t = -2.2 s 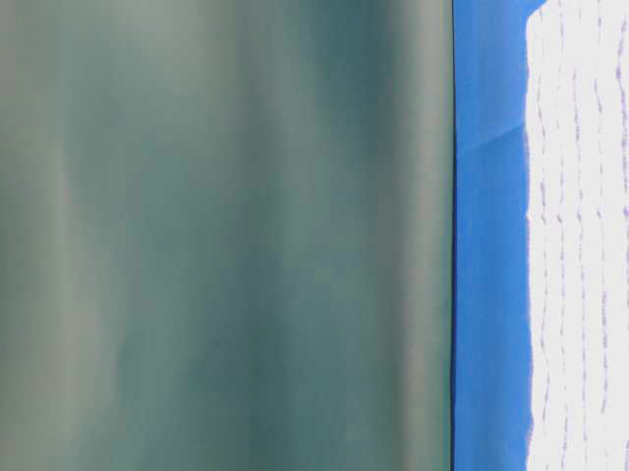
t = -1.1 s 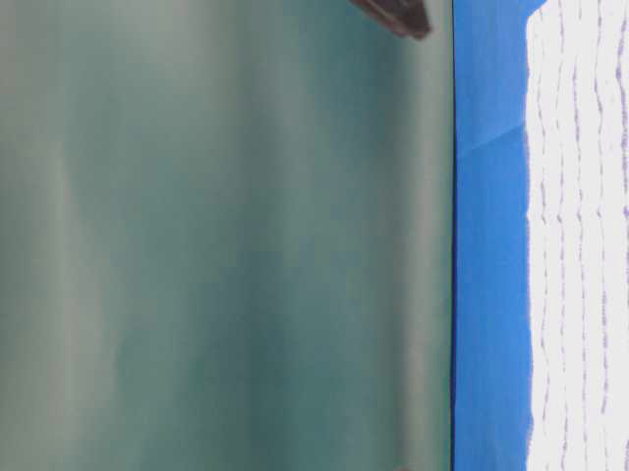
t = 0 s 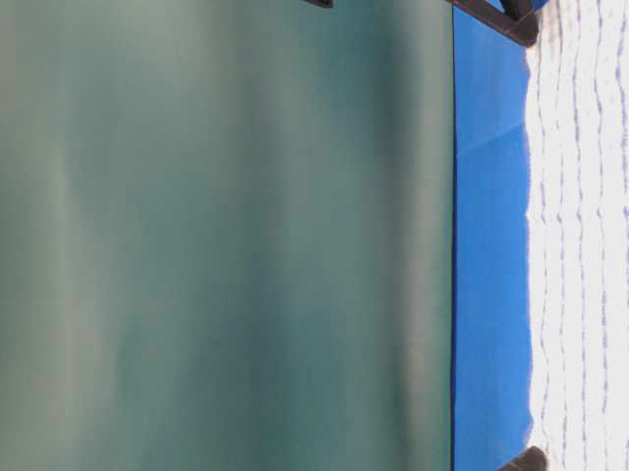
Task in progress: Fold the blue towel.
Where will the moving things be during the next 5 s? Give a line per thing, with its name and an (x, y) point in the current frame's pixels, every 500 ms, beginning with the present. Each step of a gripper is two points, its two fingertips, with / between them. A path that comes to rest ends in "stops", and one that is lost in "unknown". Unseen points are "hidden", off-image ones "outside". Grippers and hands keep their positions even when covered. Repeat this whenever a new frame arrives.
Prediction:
white towel with blue stripes: (595, 235) (593, 235) (585, 236) (584, 239) (618, 235) (624, 235) (624, 235) (624, 235) (624, 235) (623, 235) (613, 238)
left gripper: (539, 450)/(545, 460) (531, 449)/(537, 458) (504, 452)/(512, 460) outside outside outside outside outside outside outside outside
right gripper: (529, 44)/(536, 38) (522, 46)/(529, 40) (490, 42)/(498, 36) (499, 6)/(508, 2) outside outside outside outside outside outside outside

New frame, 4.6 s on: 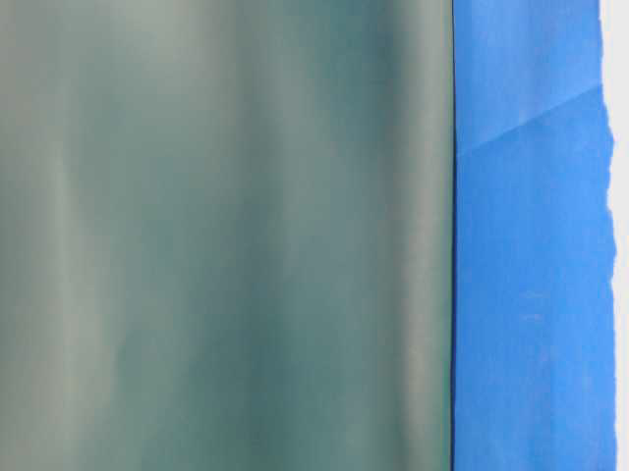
white towel with blue stripes: (622, 235) (610, 240) (581, 240) (539, 244) (526, 162) (521, 60) (536, 44) (578, 138) (588, 169) (592, 197) (585, 214)
left gripper: outside outside outside (432, 394)/(442, 406) (432, 219)/(443, 226) (432, 3)/(444, 3) (462, 0)/(474, 0) (579, 95)/(591, 104) (609, 123)/(614, 138) (622, 171)/(625, 196) (548, 306)/(569, 339)
right gripper: outside outside outside (381, 79)/(390, 72) (361, 91)/(369, 85) (336, 106)/(342, 101) (363, 103)/(369, 98) (391, 191)/(397, 185) (405, 209)/(411, 203) (418, 219)/(425, 213) (422, 191)/(431, 184)

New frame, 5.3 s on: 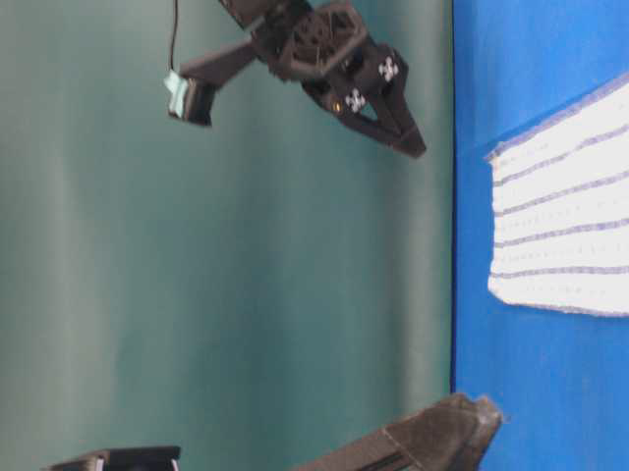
white towel with blue stripes: (585, 214) (585, 214) (585, 214) (585, 214) (585, 215) (585, 216) (572, 212) (552, 209) (553, 193) (591, 179) (608, 181)
left gripper: (466, 396)/(498, 412) (428, 377)/(450, 396) (430, 322)/(439, 335) (477, 284)/(481, 292) (501, 275)/(506, 284) (501, 274)/(505, 281) (469, 272)/(473, 278) (432, 268)/(438, 274) (481, 265)/(490, 273) (569, 260)/(580, 269) (619, 246)/(626, 256)
right gripper: (416, 156)/(425, 149) (417, 130)/(426, 123) (426, 144)/(435, 137) (475, 161)/(483, 153) (501, 167)/(508, 160) (499, 170)/(507, 164) (478, 168)/(484, 162) (446, 152)/(454, 146) (480, 102)/(490, 94) (550, 78)/(563, 66) (589, 72)/(603, 58)

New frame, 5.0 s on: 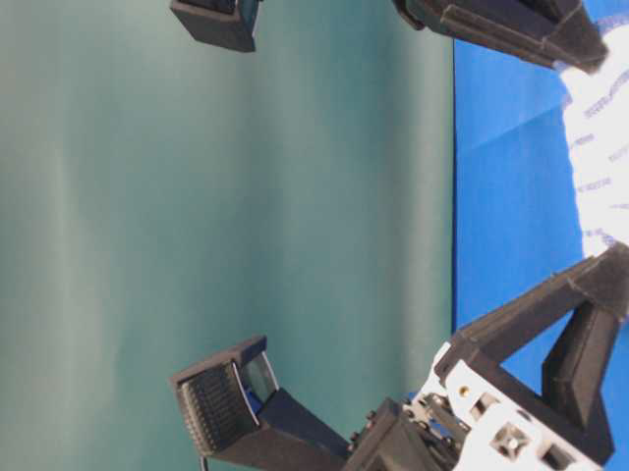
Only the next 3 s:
left gripper: (622, 245)/(627, 255) (547, 281)/(560, 313) (402, 344)/(434, 388) outside outside outside outside
right gripper: (592, 72)/(605, 58) (524, 64)/(545, 35) (396, 54)/(425, 3) outside outside outside outside

